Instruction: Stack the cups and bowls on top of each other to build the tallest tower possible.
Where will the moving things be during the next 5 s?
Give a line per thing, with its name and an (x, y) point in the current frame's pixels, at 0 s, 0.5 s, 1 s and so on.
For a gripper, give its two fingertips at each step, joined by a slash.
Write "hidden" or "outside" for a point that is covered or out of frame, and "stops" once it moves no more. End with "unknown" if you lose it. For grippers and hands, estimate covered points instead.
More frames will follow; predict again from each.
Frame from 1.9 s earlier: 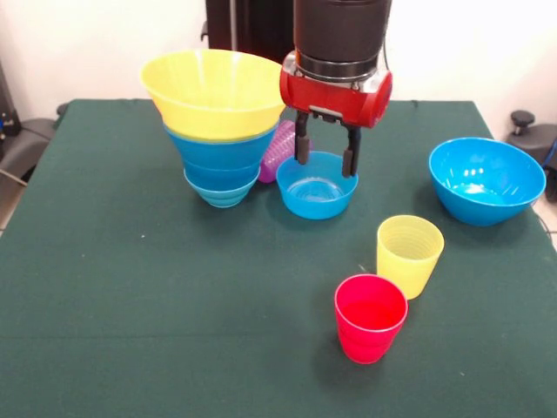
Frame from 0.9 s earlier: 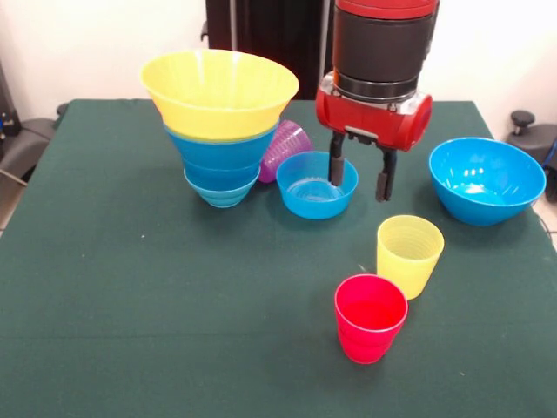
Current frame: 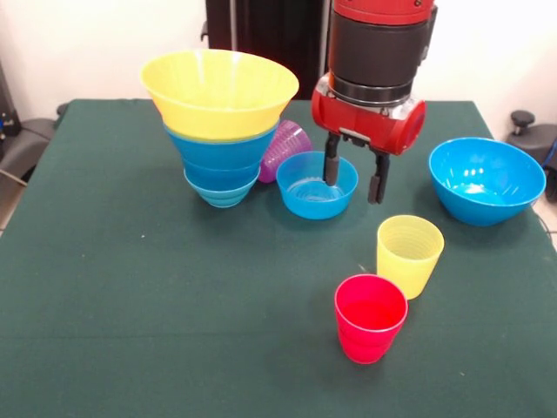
gripper: (369, 200)/(336, 186) (385, 204)/(352, 190) (389, 202)/(356, 188) (381, 215)/(349, 200) (383, 241)/(351, 226) (386, 257)/(354, 242) (398, 260)/(366, 244) (401, 258)/(370, 242) (410, 236)/(378, 221) (408, 213)/(375, 199) (399, 211)/(367, 197)

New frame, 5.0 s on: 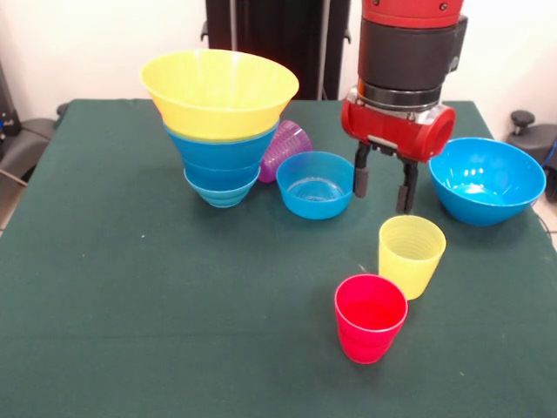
yellow plastic cup: (412, 256) (412, 256) (412, 256) (412, 256) (409, 255) (404, 251) (400, 246) (410, 256) (429, 273) (409, 265) (406, 264)
gripper: (399, 211)/(367, 197) (394, 216)/(362, 202) (387, 224)/(357, 210) (388, 231)/(359, 217) (390, 231)/(361, 218) (387, 239)/(359, 226) (395, 251)/(367, 238) (395, 266)/(371, 255) (399, 277)/(399, 277) (383, 269)/(383, 269) (392, 267)/(363, 254)

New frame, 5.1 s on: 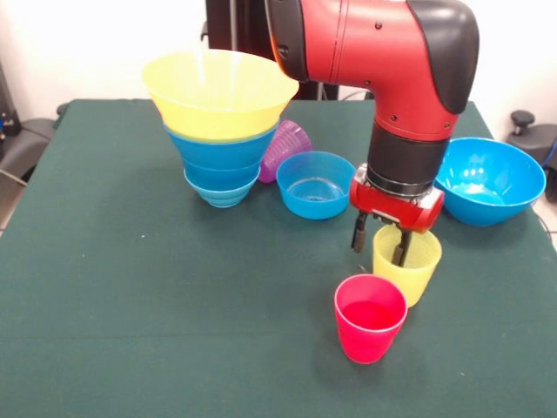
yellow plastic cup: (406, 264) (406, 264) (406, 261) (406, 261) (406, 261) (406, 261) (406, 261) (399, 258) (397, 255) (402, 262) (401, 266)
gripper: (392, 267)/(363, 254) (396, 267)/(367, 254) (397, 253)/(368, 240) (393, 249)/(363, 236) (394, 247)/(364, 234) (397, 246)/(366, 233) (396, 246)/(365, 233) (385, 255)/(356, 242) (376, 265)/(347, 251) (375, 268)/(373, 267) (370, 272)/(370, 272)

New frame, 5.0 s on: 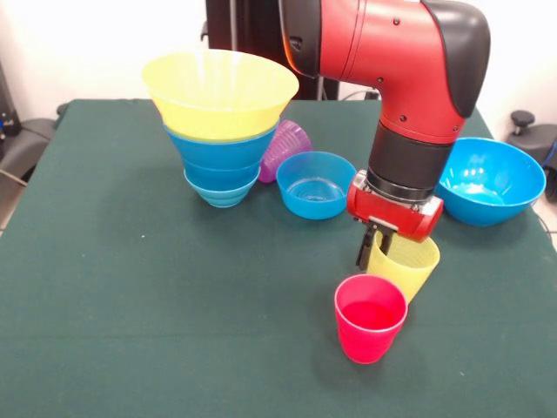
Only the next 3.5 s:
yellow plastic cup: (401, 266) (401, 266) (401, 266) (359, 192) (289, 104) (269, 67) (275, 66) (273, 73)
gripper: (370, 272)/(370, 272) (370, 272)/(370, 272) (369, 274)/(369, 274) (339, 216)/(339, 216) (255, 111)/(255, 111) (232, 77)/(232, 77) (243, 77)/(243, 77) (244, 82)/(244, 82)

